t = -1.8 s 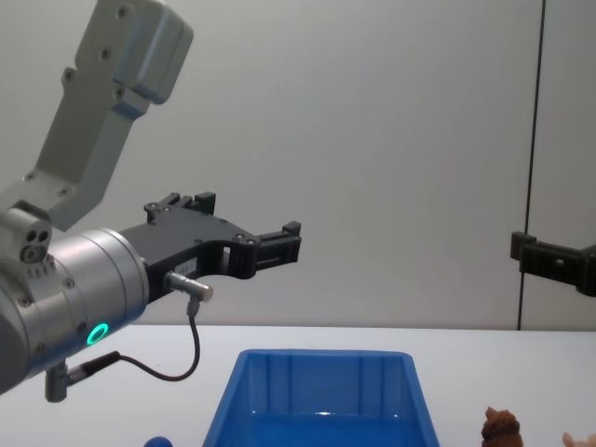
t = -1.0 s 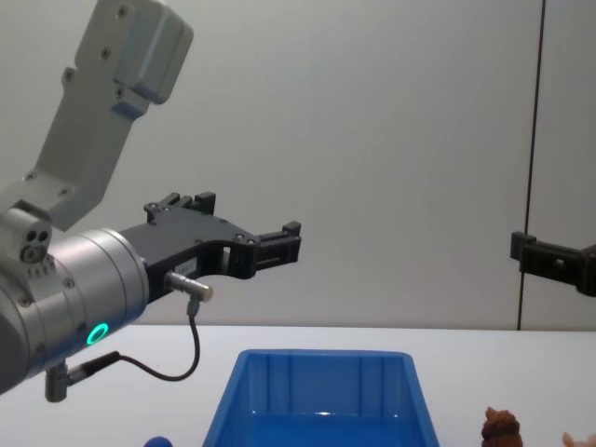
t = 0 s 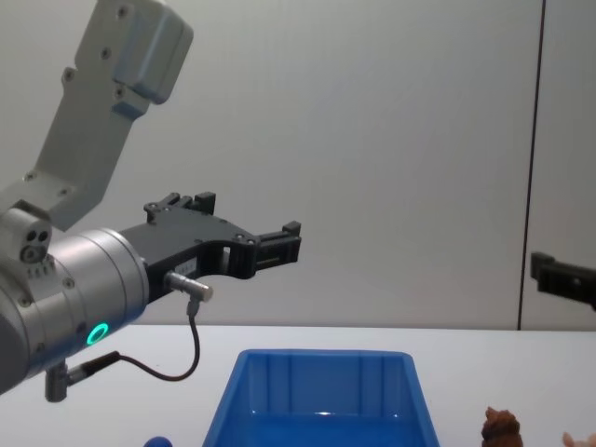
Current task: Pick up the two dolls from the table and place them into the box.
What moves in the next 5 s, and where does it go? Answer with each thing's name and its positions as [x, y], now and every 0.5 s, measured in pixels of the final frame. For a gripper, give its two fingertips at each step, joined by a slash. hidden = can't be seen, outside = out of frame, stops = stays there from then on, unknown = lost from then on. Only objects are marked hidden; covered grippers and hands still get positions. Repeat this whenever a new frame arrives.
pink toy pig: [582, 441] [582, 441] [582, 441] [582, 441] [582, 441] [579, 420] [576, 393] [532, 353] [434, 327] hidden hidden
right gripper: [538, 264]/[594, 241] [565, 334]/[594, 310] [584, 403]/[594, 377] outside outside outside [570, 406]/[594, 393] [525, 372]/[557, 359] [427, 345]/[464, 332] [340, 351]/[394, 331] [332, 354]/[405, 329]

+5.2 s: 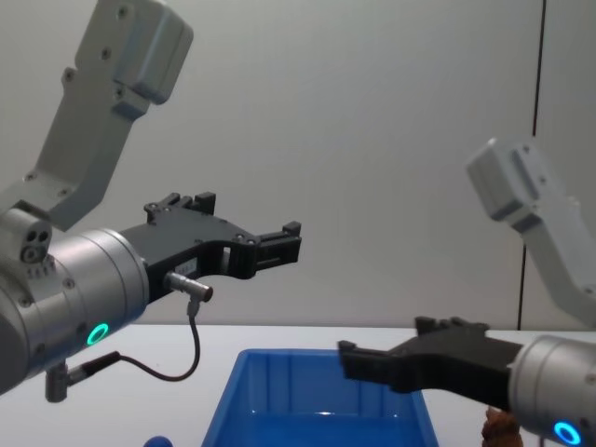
brown toy lion: [502, 431] [502, 431] [502, 431] [502, 431] [504, 430] [507, 428] [509, 426] [486, 370] [411, 322] [330, 421] [308, 427]
right gripper: [345, 352]/[423, 327] [421, 361]/[507, 336] [488, 396]/[544, 370] [554, 430]/[581, 403] outside outside outside [479, 395]/[515, 384] [410, 357]/[446, 346] [346, 355]/[399, 336] [376, 360]/[451, 335]

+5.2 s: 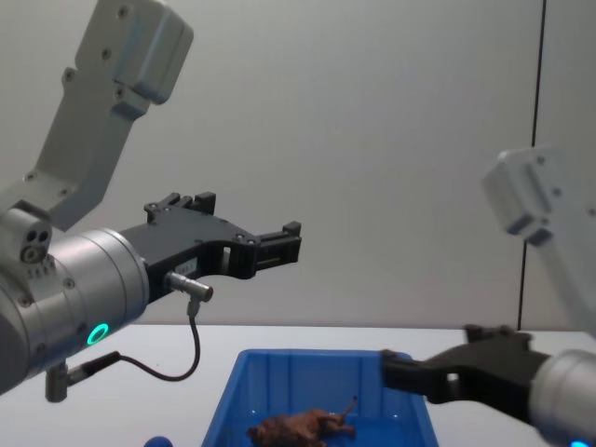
left gripper: [208, 201]/[293, 232] [208, 201]/[293, 232] [192, 210]/[279, 240] [146, 246]/[235, 273] [106, 306]/[193, 329] [96, 349]/[180, 373] [99, 376]/[179, 404] [102, 403]/[177, 435] [112, 416]/[184, 445] [131, 425]/[185, 445] [147, 439]/[178, 445]
right gripper: [387, 361]/[472, 335] [477, 362]/[561, 337] [527, 362]/[594, 339] [542, 362]/[594, 339] [546, 362]/[594, 339] stops

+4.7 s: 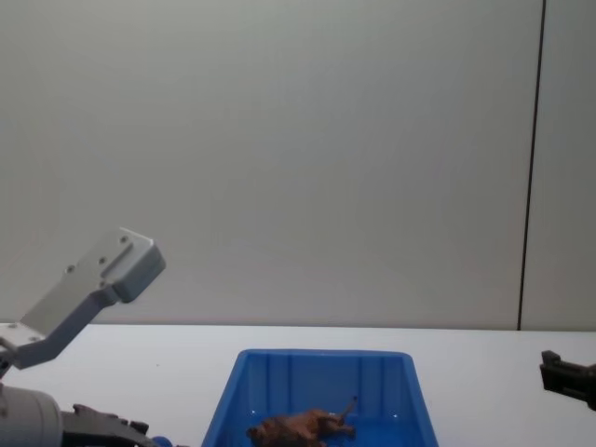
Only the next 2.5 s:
round blue toy: [158, 443] [161, 444] [163, 420] [191, 337] [260, 302] hidden
left gripper: [141, 431]/[183, 445] [152, 444]/[174, 445] [155, 394]/[177, 407] [182, 313]/[203, 325] [245, 273]/[273, 288] [285, 258]/[336, 281]

